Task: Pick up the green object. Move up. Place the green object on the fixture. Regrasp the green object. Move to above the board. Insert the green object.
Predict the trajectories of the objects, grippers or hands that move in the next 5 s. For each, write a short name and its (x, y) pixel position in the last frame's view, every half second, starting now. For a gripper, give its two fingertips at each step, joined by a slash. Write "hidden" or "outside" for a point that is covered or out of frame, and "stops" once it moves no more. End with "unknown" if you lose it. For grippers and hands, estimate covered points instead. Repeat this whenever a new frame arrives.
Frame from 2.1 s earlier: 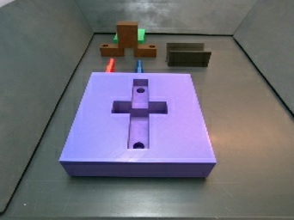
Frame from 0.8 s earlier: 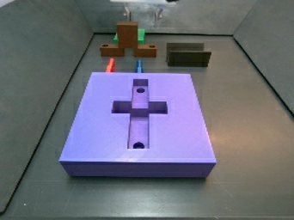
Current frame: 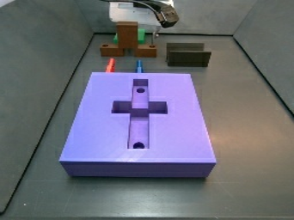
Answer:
green U-shaped block: (130, 36) (130, 36) (131, 36) (131, 35) (131, 36) (134, 35) (137, 27) (141, 17) (149, 13) (157, 14) (166, 14)
gripper: (152, 43)/(129, 42) (152, 44)/(129, 42) (146, 44)/(135, 43) (146, 44)/(135, 43) (145, 44)/(135, 44) (147, 44)/(137, 44) (148, 30)/(137, 29) (157, 20)/(146, 19) (167, 13)/(155, 12) (176, 11)/(163, 11) (184, 9)/(171, 9)

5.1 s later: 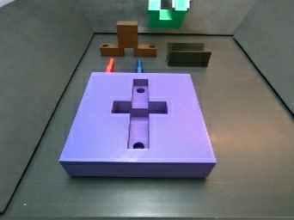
green U-shaped block: (168, 14) (175, 23) (184, 34) (190, 43) (192, 49) stops
gripper: (187, 9)/(173, 9) (195, 15)/(181, 16) (205, 22)/(191, 25) (210, 37)/(196, 39) (222, 40)/(190, 43) (233, 38)/(201, 39) (234, 41)/(202, 38) (234, 39)/(203, 35) (230, 33)/(200, 32) (226, 30)/(195, 31) (228, 36)/(198, 37)

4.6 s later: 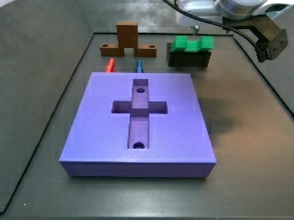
green U-shaped block: (192, 49) (192, 49) (191, 49) (190, 49) (192, 48) (192, 48) (192, 48) (200, 10) hidden hidden hidden
gripper: (226, 30)/(195, 31) (229, 37)/(198, 39) (221, 43)/(192, 44) (215, 44)/(197, 44) (212, 44)/(199, 44) (211, 44)/(198, 44) (214, 43)/(201, 43) outside outside outside outside

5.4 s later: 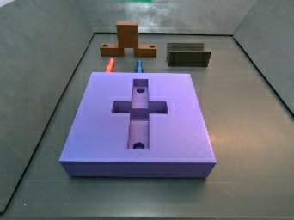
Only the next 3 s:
green U-shaped block: (120, 0) (129, 5) (136, 34) (140, 67) (140, 84) (138, 87) (136, 90)
gripper: outside outside (178, 12)/(151, 14) (173, 59)/(150, 61) (174, 69)/(151, 71) (170, 72)/(148, 73) (167, 80)/(145, 81)

